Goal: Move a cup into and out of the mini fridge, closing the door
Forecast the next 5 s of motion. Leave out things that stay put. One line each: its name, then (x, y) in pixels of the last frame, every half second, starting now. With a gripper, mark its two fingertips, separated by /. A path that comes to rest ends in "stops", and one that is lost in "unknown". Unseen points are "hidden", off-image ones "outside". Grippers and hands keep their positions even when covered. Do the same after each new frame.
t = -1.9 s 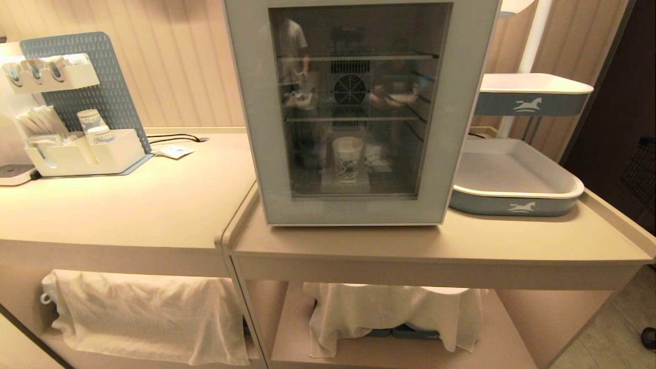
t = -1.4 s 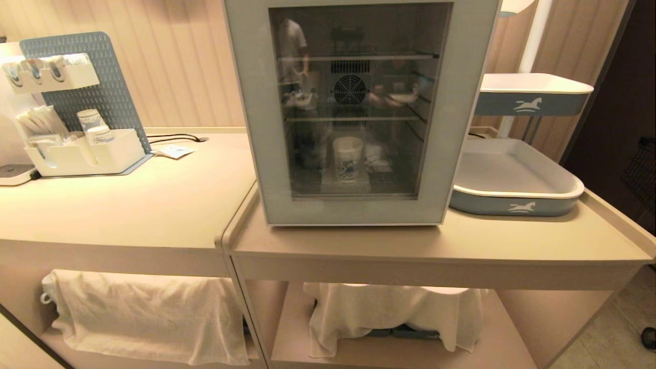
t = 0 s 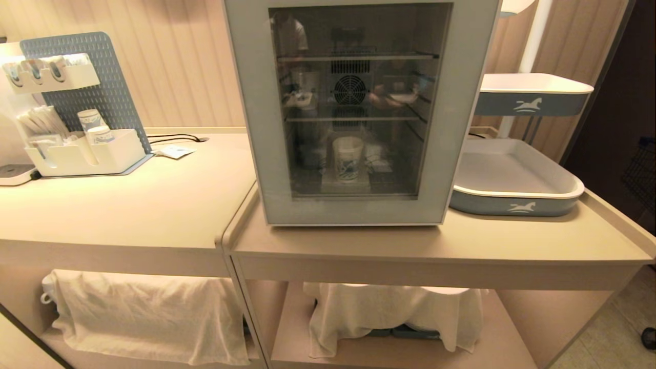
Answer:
robot's left gripper: outside outside (142, 101)/(145, 101) (182, 114)/(184, 114) (186, 127)/(188, 127) (186, 129)/(187, 129) (191, 130)/(192, 130) (203, 132)/(205, 132) (221, 129)/(222, 129) (224, 129)/(231, 126) (222, 139)/(240, 132)

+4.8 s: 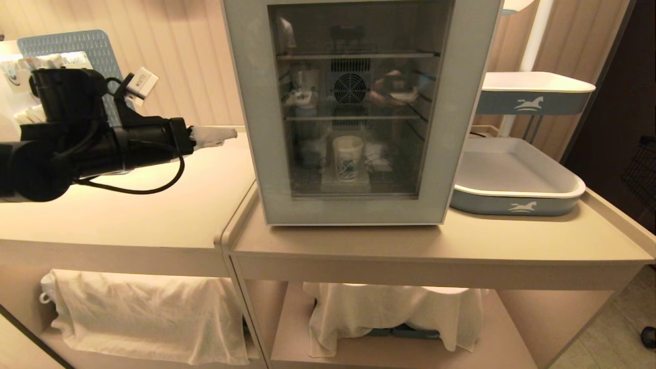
robot's left gripper: (223, 135)/(238, 129) (224, 141)/(242, 133) (237, 123)/(253, 118) (245, 109)/(262, 106) (242, 109)/(262, 115) (251, 115)/(270, 118) (252, 112)/(272, 113) (249, 111)/(269, 113) (248, 115)/(267, 116) (241, 114)/(260, 117) (242, 112)/(262, 119)

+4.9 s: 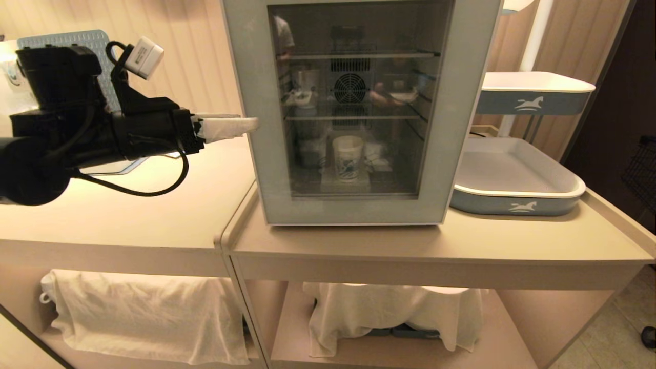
robot's left gripper: (241, 113)/(261, 119) (241, 115)/(264, 124) (242, 122)/(266, 134) (244, 124)/(268, 134) (246, 117)/(270, 123) (246, 101)/(270, 105) (247, 96)/(271, 99) (249, 97)/(273, 100) (250, 97)/(274, 100) (260, 96)/(284, 92) (259, 93)/(282, 86)

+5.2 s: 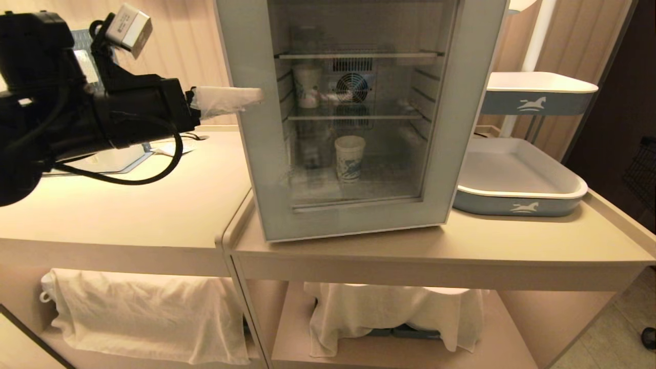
glass mini fridge door: (359, 107) (356, 114) (358, 121) (360, 122) (362, 124) (365, 126) (368, 129) (484, 149) (545, 153) (563, 154) (564, 154)
robot's left gripper: (254, 96)/(277, 88) (240, 101)/(255, 88) (209, 120)/(224, 109) (200, 115)/(217, 114) (234, 130)/(236, 130) (270, 139)/(272, 139) (314, 142)/(316, 142) (404, 130)/(407, 130) (376, 128)/(380, 128) (326, 125)/(328, 125) (267, 154)/(269, 154)

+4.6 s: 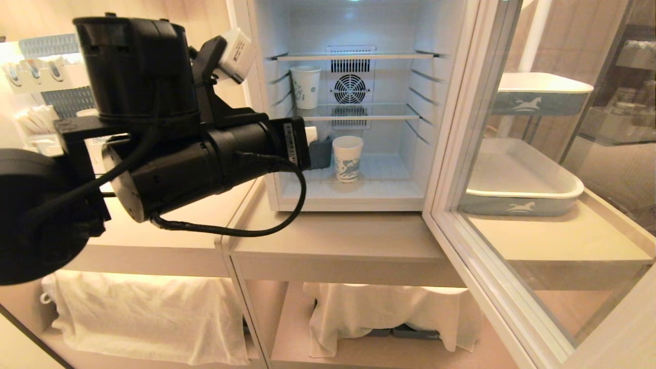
glass mini fridge door: (564, 154) (564, 154) (564, 154) (564, 154) (564, 154) (560, 149) (537, 133) (528, 124) (535, 124) (553, 123) (583, 123)
robot's left gripper: (315, 127)/(318, 127) (253, 167)/(255, 167) (116, 271)/(118, 272) outside outside stops

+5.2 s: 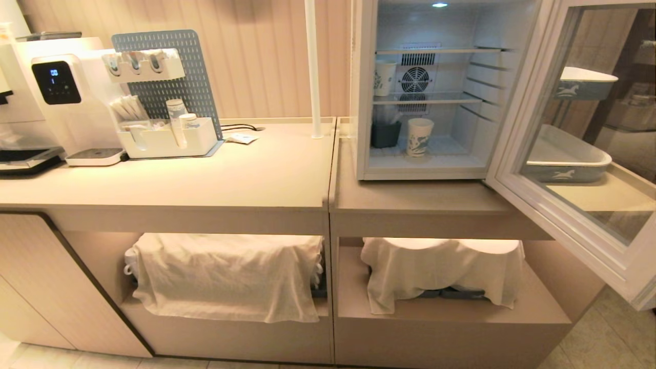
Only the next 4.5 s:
glass mini fridge door: (594, 123) (621, 121) (624, 121) (648, 135) (653, 159) (654, 174) stops
robot's right gripper: outside outside outside outside outside outside outside outside (556, 193)/(557, 194) (501, 200)/(502, 200)

